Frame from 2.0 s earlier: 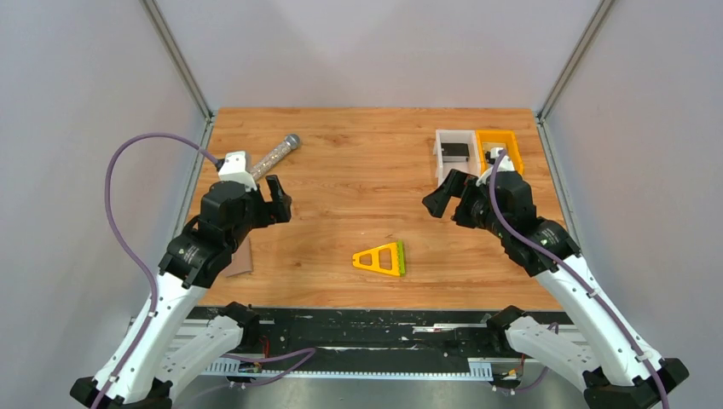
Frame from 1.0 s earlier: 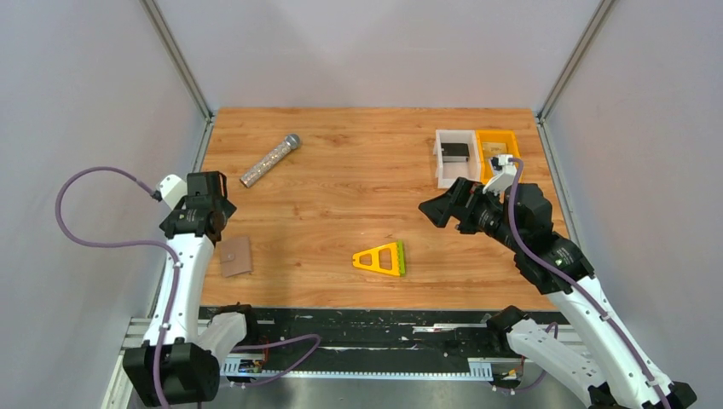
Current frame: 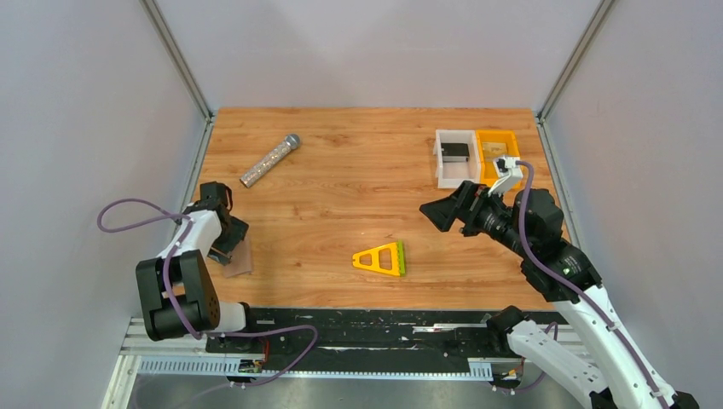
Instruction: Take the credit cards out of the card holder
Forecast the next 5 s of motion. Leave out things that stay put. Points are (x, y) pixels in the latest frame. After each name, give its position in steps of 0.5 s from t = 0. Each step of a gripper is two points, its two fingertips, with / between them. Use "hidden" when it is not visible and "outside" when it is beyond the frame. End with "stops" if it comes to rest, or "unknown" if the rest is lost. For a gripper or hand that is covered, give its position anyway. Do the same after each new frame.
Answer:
brown card holder: (236, 256) (261, 245) (309, 254) (310, 254) (310, 254) (311, 254) (320, 259) (326, 260) (323, 257) (319, 253) (329, 250)
robot's left gripper: (229, 261)/(243, 239) (257, 251)/(270, 232) (301, 256)/(315, 238) (290, 246)/(308, 236) (293, 251)/(311, 247) (304, 252)/(309, 252) (314, 254)/(314, 254) (319, 256)/(319, 256) (313, 253)/(313, 253) (307, 256)/(307, 256) (313, 248)/(313, 248)
robot's right gripper: (422, 207)/(445, 207) (419, 208)/(444, 209) (417, 209)/(441, 211) (399, 222)/(412, 226) (377, 229)/(388, 233) (359, 239)/(370, 242) (328, 247)/(342, 250) (328, 254)/(340, 257) (334, 249)/(337, 250) (332, 238)/(345, 239) (322, 250)/(341, 247)

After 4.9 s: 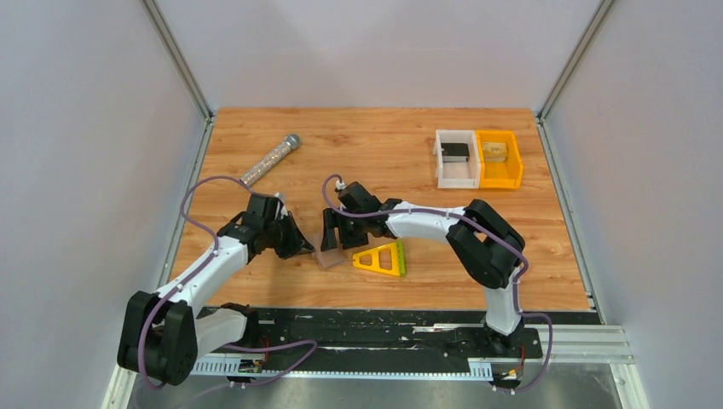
robot's left gripper: (313, 249)/(313, 249) (313, 247)/(313, 247) (312, 246)/(312, 246) (307, 249)/(307, 249) (295, 256)/(295, 256) (294, 254)/(294, 254) (294, 253)/(295, 253) (295, 247)/(303, 243) (308, 238)/(316, 234) (313, 240)/(321, 235) (315, 241)/(324, 236)
robot's right gripper: (323, 248)/(342, 246) (318, 252)/(339, 247) (317, 256)/(339, 250) (325, 251)/(340, 247) (329, 236)/(345, 233) (330, 238)/(343, 235) (332, 238)/(341, 236) (338, 235)/(348, 234) (336, 223)/(347, 222) (334, 227)/(341, 226) (340, 233)/(343, 233)

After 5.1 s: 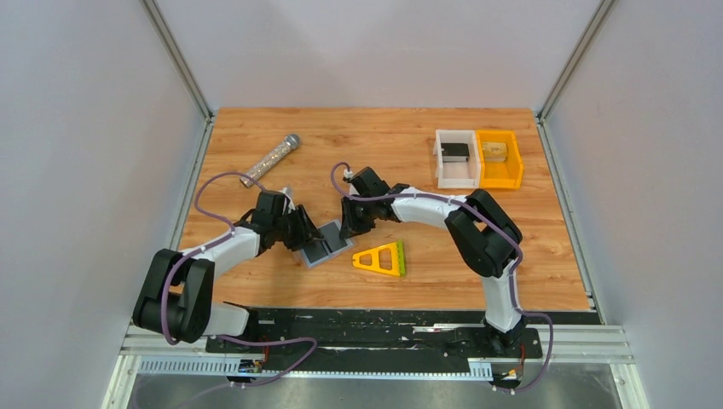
black credit card: (333, 237) (333, 237) (333, 237) (333, 237) (333, 236) (329, 237) (320, 239) (315, 241) (311, 244) stops
robot's left gripper: (315, 242)/(324, 237) (320, 240)/(328, 235) (324, 240)/(329, 236) (325, 239)/(329, 236) (326, 239)/(329, 236) (323, 239)/(323, 239) (316, 242)/(316, 242) (308, 241)/(308, 241) (305, 241)/(305, 241) (305, 239)/(305, 239) (294, 249)/(298, 246)
robot's right gripper: (341, 236)/(344, 236) (342, 238)/(344, 238) (342, 238)/(344, 238) (342, 238)/(344, 238) (342, 238)/(344, 238) (343, 237)/(345, 237) (343, 237)/(345, 237) (345, 236)/(348, 235) (345, 229)/(349, 226) (330, 249)/(337, 234) (310, 236)/(318, 231)

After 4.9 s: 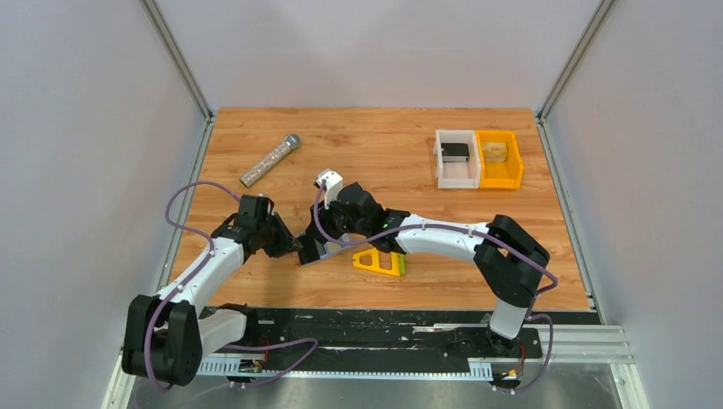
black credit card: (307, 249) (307, 249) (307, 249) (308, 248) (309, 247) (317, 240) (328, 231) (337, 223) stops
robot's left gripper: (297, 248)/(301, 245) (294, 252)/(297, 250) (296, 252)/(298, 251) (296, 253)/(298, 251) (296, 253)/(298, 251) (293, 241)/(304, 232) (302, 228)/(317, 213) (314, 234)/(324, 216) (315, 230)/(323, 213) (318, 229)/(324, 214) (322, 219)/(322, 219)
robot's right gripper: (307, 231)/(315, 224) (317, 242)/(324, 240) (313, 248)/(320, 246) (312, 250)/(317, 249) (312, 248)/(313, 248) (320, 233)/(320, 233) (343, 226)/(343, 226) (339, 220)/(339, 220) (341, 222)/(341, 222) (340, 228)/(340, 228) (337, 235)/(339, 229)

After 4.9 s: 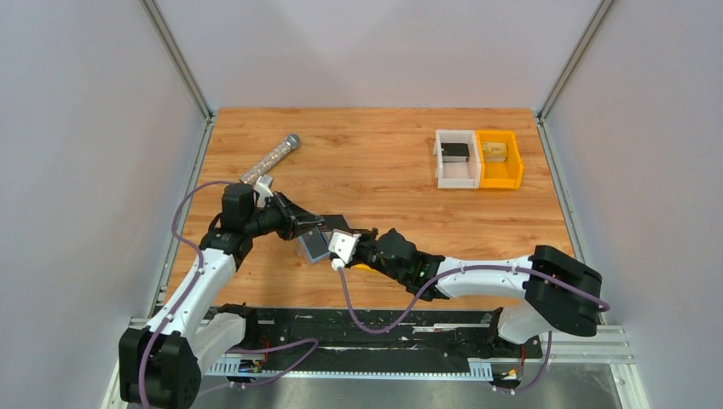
black credit card: (334, 224) (335, 217) (336, 211) (338, 206) (337, 206) (349, 197) (417, 171) (462, 150) (459, 145) stops
robot's left gripper: (322, 220)/(322, 218) (324, 211)/(324, 211) (326, 211)/(326, 211) (326, 204)/(326, 204) (327, 205)/(327, 205) (325, 211)/(329, 205) (316, 210)/(330, 205) (310, 218)/(328, 216) stops
robot's right gripper: (337, 232)/(338, 229) (346, 236)/(353, 225) (356, 222)/(365, 219) (351, 219)/(358, 219) (350, 212)/(352, 212) (362, 201)/(362, 201) (444, 161)/(444, 161) (473, 150)/(473, 150) (467, 146)/(467, 146) stops

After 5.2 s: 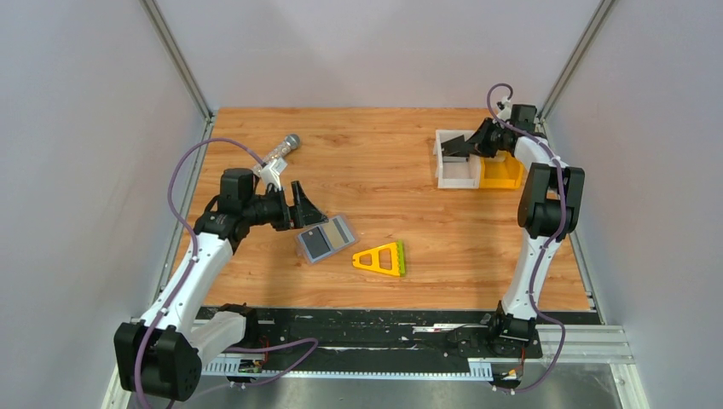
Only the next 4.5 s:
robot's left gripper: (308, 221)/(327, 218) (305, 221)/(326, 216) (291, 239)/(316, 229) (288, 248)/(312, 237) (296, 250)/(305, 246) (301, 246)/(301, 246) stops
robot's right gripper: (461, 147)/(462, 147) (463, 143)/(465, 144) (471, 136)/(474, 138) (473, 135)/(477, 138) (396, 189)/(401, 190) (337, 224)/(342, 224) (321, 230)/(326, 229) (319, 235)/(324, 235) stops

